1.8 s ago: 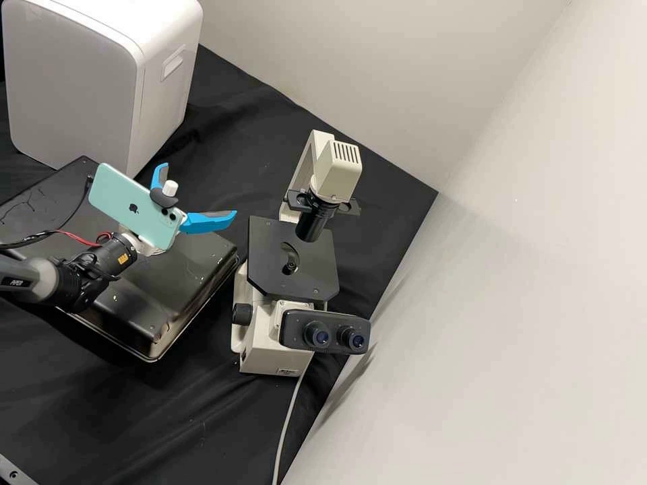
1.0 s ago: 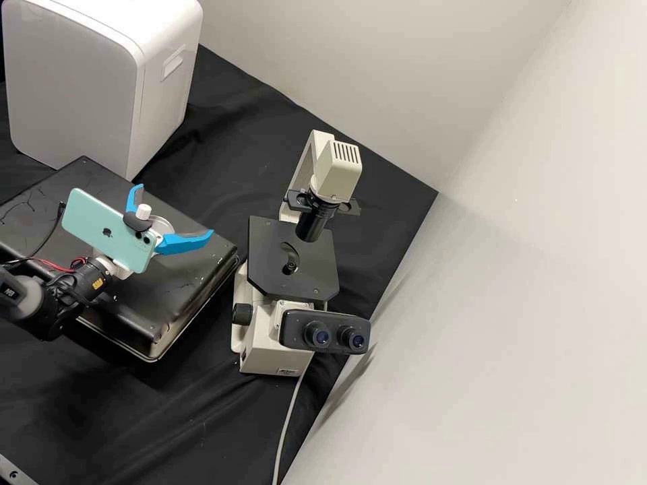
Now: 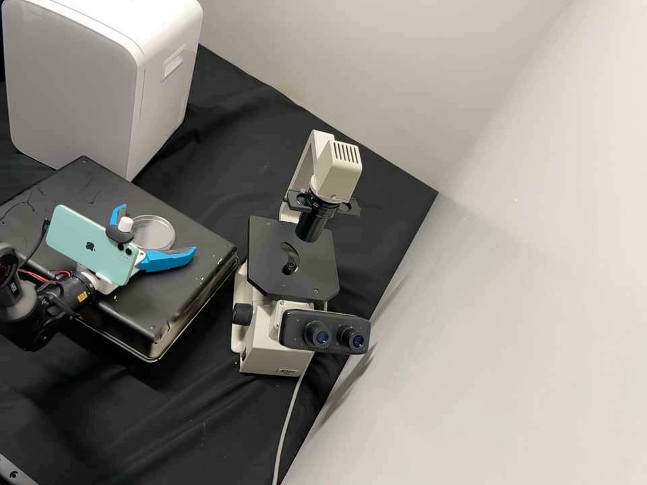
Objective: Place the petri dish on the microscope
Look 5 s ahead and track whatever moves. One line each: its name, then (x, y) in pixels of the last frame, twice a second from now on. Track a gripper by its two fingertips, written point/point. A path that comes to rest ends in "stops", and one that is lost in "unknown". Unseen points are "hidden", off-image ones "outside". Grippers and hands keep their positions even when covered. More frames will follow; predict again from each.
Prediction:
blue two-finger gripper: (125, 205)/(195, 248) (129, 201)/(197, 243) (129, 199)/(197, 242) (132, 199)/(196, 239) (136, 199)/(195, 237) (138, 199)/(194, 236) (139, 202)/(193, 239) (141, 202)/(196, 241) (143, 200)/(198, 241) (136, 202)/(190, 240) (136, 195)/(191, 230)

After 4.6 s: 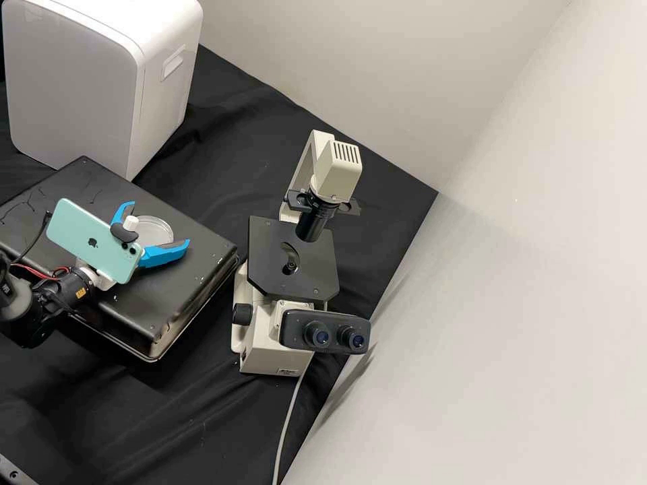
clear petri dish: (150, 233) (152, 227) (152, 228) (150, 230) (149, 231) (149, 231) (150, 231) (151, 230) (158, 232) (166, 233) (174, 234)
blue two-finger gripper: (134, 202)/(189, 239) (136, 195)/(191, 231) (133, 198)/(193, 238) (126, 203)/(193, 246) (125, 202)/(192, 246) (128, 202)/(190, 242) (131, 202)/(188, 239) (134, 202)/(185, 236) (143, 203)/(193, 238) (152, 203)/(201, 241) (163, 203)/(211, 243)

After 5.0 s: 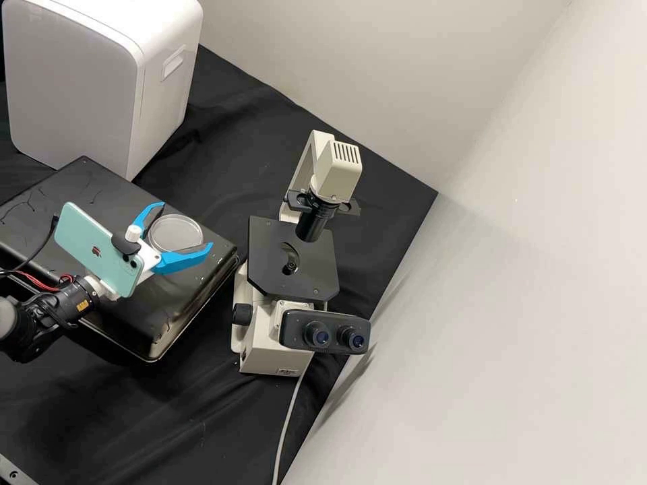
clear petri dish: (175, 234) (200, 241) (224, 240) (234, 242) (246, 244) (264, 251) (280, 244) (291, 237) (292, 236) (288, 244) (285, 247)
blue two-finger gripper: (164, 203)/(212, 244) (191, 210)/(235, 252) (217, 208)/(259, 253) (228, 212)/(268, 255) (241, 213)/(280, 255) (259, 219)/(296, 262) (275, 212)/(311, 254) (284, 207)/(322, 247) (285, 207)/(322, 247) (282, 214)/(319, 254) (279, 216)/(315, 258)

